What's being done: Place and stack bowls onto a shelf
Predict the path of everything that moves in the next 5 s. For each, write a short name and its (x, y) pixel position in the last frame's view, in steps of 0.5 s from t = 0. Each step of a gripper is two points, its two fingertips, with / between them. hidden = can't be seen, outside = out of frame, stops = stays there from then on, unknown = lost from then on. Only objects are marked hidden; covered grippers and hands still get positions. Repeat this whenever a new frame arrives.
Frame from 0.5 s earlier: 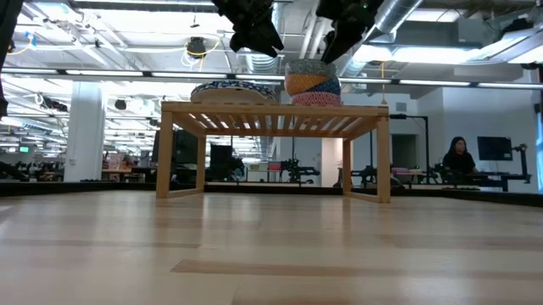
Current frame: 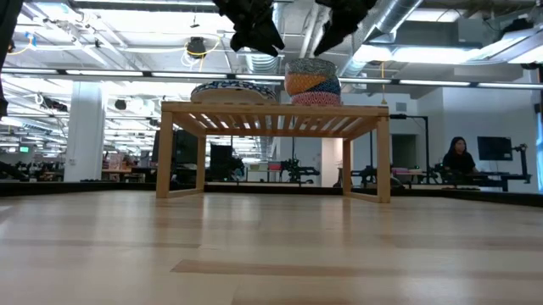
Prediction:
robot's left gripper: (277, 55)/(283, 49) outside outside outside outside (167, 19)/(167, 19) (149, 25)/(149, 25) (134, 39)/(134, 39) (131, 54)/(131, 54) (124, 71)/(124, 71) (124, 71)/(124, 71)
robot's right gripper: (318, 53)/(314, 57) outside outside outside outside outside (430, 22)/(429, 22) (435, 28)/(435, 28) (447, 62)/(446, 63) (436, 74)/(434, 75) (436, 74)/(434, 76)

